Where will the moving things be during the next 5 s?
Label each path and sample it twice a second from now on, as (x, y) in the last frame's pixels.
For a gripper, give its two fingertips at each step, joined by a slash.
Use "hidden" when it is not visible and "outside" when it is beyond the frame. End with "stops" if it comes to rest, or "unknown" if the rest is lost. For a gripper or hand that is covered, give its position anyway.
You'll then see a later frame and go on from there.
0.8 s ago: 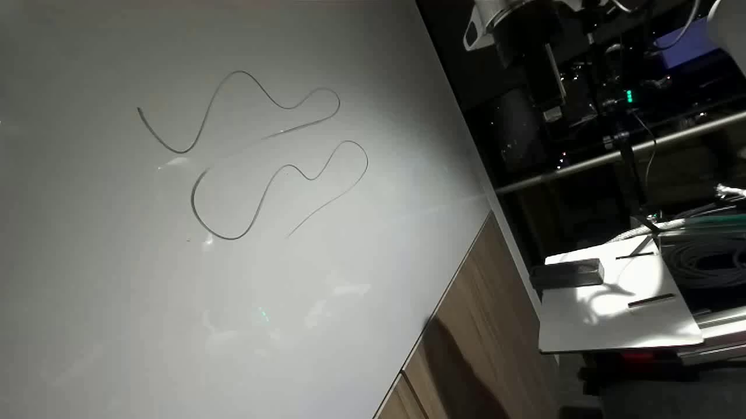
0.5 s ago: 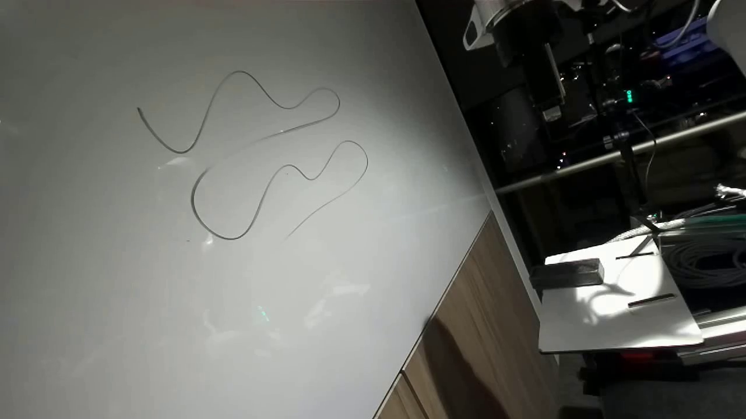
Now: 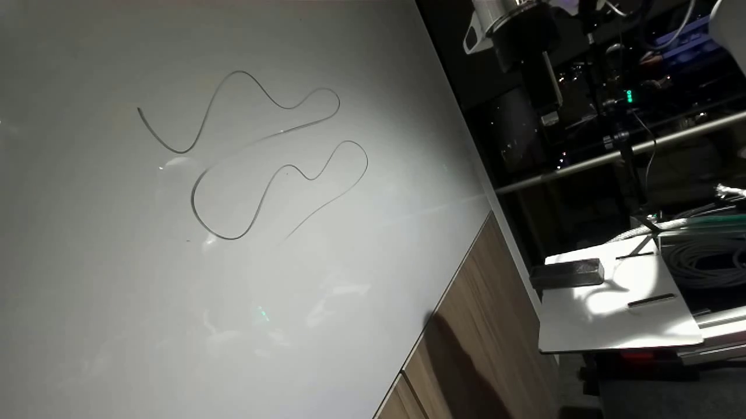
gripper: (560, 138)/(560, 142) (532, 150)/(533, 158) (521, 189)/(511, 206) (542, 209)/(529, 233) (558, 225)/(547, 251) (561, 243)/(556, 269) (563, 250)/(561, 276) (566, 260)/(566, 281) (566, 266)/(568, 282) (567, 264)/(570, 286) (564, 261)/(568, 289)

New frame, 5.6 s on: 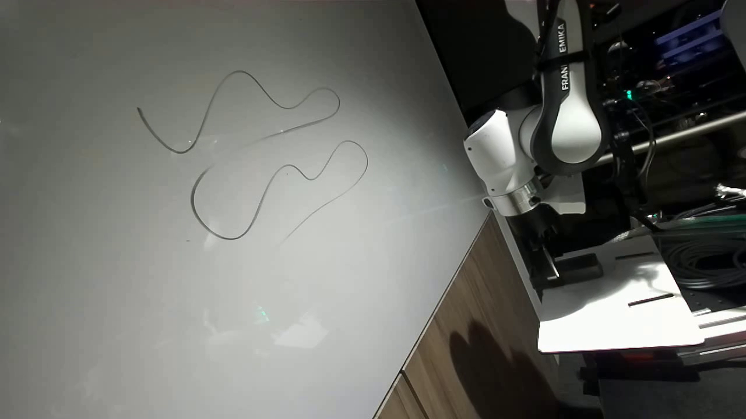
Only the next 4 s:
black whiteboard eraser: (567, 272) (567, 272) (567, 271) (548, 264) (519, 248) (420, 176) (315, 98) (235, 57) (207, 61)
gripper: (557, 257)/(558, 284) (554, 256)/(554, 283) (555, 263)/(555, 282) (555, 265)/(555, 281) (512, 247)/(513, 262) (430, 186)/(429, 202) (309, 77)/(295, 88) (230, 30)/(206, 38) (215, 55)/(189, 64)

